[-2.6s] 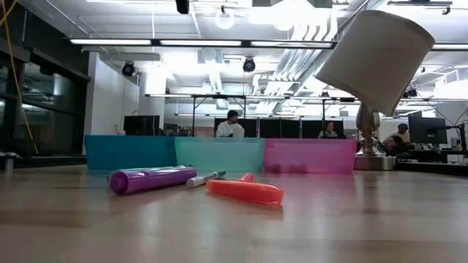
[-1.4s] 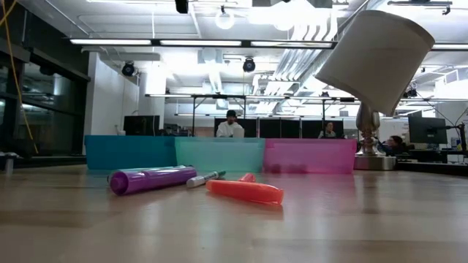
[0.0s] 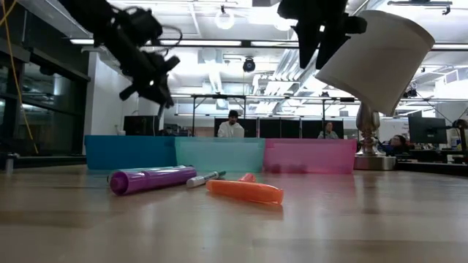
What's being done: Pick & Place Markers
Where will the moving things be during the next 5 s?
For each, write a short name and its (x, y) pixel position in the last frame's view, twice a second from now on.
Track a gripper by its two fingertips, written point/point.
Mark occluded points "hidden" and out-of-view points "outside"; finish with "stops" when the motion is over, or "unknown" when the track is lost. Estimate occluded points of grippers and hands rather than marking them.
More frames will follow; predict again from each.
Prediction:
robot's left gripper: (170, 106)/(172, 105) (160, 139)/(162, 138) (157, 142)/(163, 138) (161, 134)/(168, 129) (164, 103)/(171, 98) (165, 93)/(173, 88) (178, 75)/(182, 69) (153, 31)/(151, 22) (126, 11)/outside (114, 7)/outside (114, 8)/outside
robot's right gripper: (304, 69)/(318, 70) (305, 77)/(318, 76) (308, 79)/(318, 78) (314, 53)/(323, 54) (319, 51)/(327, 51) (310, 45)/(316, 48) (285, 29)/(296, 40) (249, 83)/(274, 96) (229, 133)/(261, 144) (225, 168)/(261, 179) (234, 177)/(270, 186)

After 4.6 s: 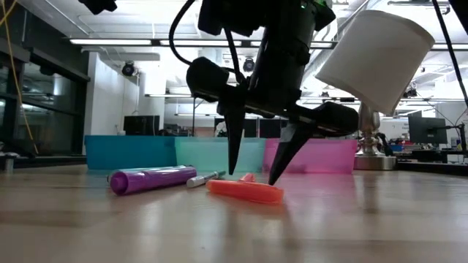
pink highlighter: (246, 179) (246, 179) (269, 180) (278, 180) (277, 180) (277, 180) (267, 129) (258, 77) (260, 1) hidden hidden
robot's left gripper: (114, 7)/outside (114, 8)/outside (112, 11)/outside (109, 14)/(100, 2) (111, 13)/(103, 2) (113, 14)/(105, 3) (114, 12)/(107, 1) outside outside outside outside
robot's right gripper: (226, 172)/(262, 182) (239, 179)/(275, 187) (286, 189)/(314, 190) (282, 188)/(295, 187) (263, 186)/(269, 181) (269, 201)/(274, 197) (276, 202)/(277, 202) (255, 118)/(257, 119) outside outside outside

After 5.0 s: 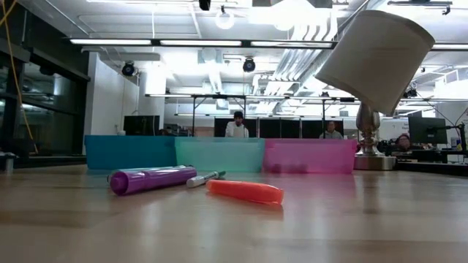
pink highlighter: hidden hidden hidden hidden hidden hidden (209, 72) (183, 93) (168, 120) hidden hidden
robot's left gripper: outside outside outside outside outside outside (225, 49)/(226, 48) (189, 90)/(190, 88) (176, 118)/(178, 117) (162, 142)/(164, 142) (156, 145)/(165, 143)
robot's right gripper: outside outside outside outside outside outside/(257, 3) (297, 38)/(307, 43) (310, 72)/(322, 74) (306, 88)/(318, 92) (322, 93)/(334, 95) (335, 87)/(345, 87)

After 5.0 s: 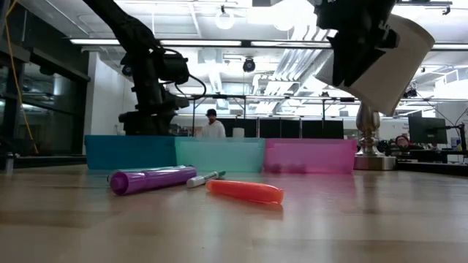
robot's left gripper: (156, 145)/(165, 143) (162, 136)/(170, 133) (164, 100)/(170, 96) (158, 79)/(163, 72) (131, 68)/(132, 57) (102, 51)/(98, 37) (90, 38)/(84, 22) (87, 22)/(80, 7) (75, 13)/outside (56, 7)/outside (52, 3)/outside
robot's right gripper: (335, 87)/(345, 87) (342, 93)/(353, 97) (341, 89)/(352, 99) (333, 79)/(344, 92) (311, 48)/(320, 68) (297, 36)/(307, 64) (253, 19)/(269, 48) outside/(222, 28) outside/(204, 22) outside/(148, 24) (99, 22)/(125, 46)

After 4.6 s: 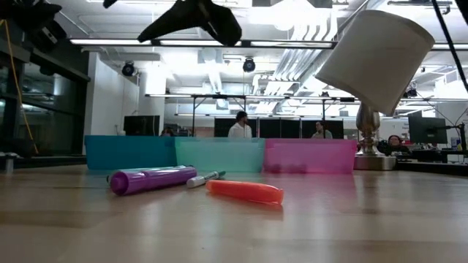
orange highlighter: (246, 191) (246, 191) (246, 191) (246, 191) (246, 191) (246, 191) (246, 191) (246, 191) (271, 188) (275, 188) (275, 188)
robot's left gripper: (55, 6)/outside (52, 3)/outside (52, 3)/outside (51, 3)/outside (51, 3)/outside (52, 4)/outside (55, 6)/outside (58, 12)/outside (57, 14)/outside stops
robot's right gripper: outside/(135, 28) (113, 37)/(138, 59) (190, 75)/(215, 90) (196, 77)/(224, 92) (199, 125)/(247, 141) (205, 144)/(249, 152) (216, 191)/(259, 188) (238, 212)/(274, 199) (274, 204)/(298, 185) (269, 207)/(285, 188) (255, 213)/(270, 194)

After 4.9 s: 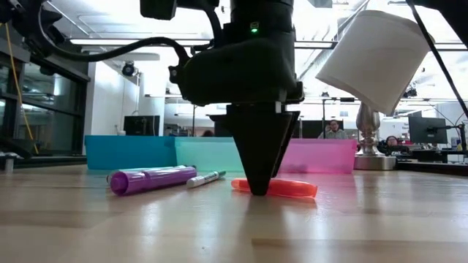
orange highlighter: (275, 188) (275, 188) (274, 188) (273, 187) (272, 187) (273, 187) (273, 188) (267, 175) (258, 159) (241, 126) (200, 54)
robot's left gripper: (57, 16)/outside (57, 16)/outside (53, 18)/outside (53, 17)/outside (64, 9)/outside (68, 9)/outside (68, 8)/outside (68, 8)/outside (68, 9)/outside (68, 16)/outside (112, 22)/(103, 3)
robot's right gripper: (255, 211)/(267, 192) (248, 216)/(273, 199) (240, 246)/(271, 227) (245, 239)/(267, 228) (264, 236)/(272, 224) (264, 237)/(269, 225) (263, 233)/(266, 228) (258, 231)/(261, 229) (242, 173)/(246, 173) (225, 124)/(228, 125) (191, 50)/(193, 51)

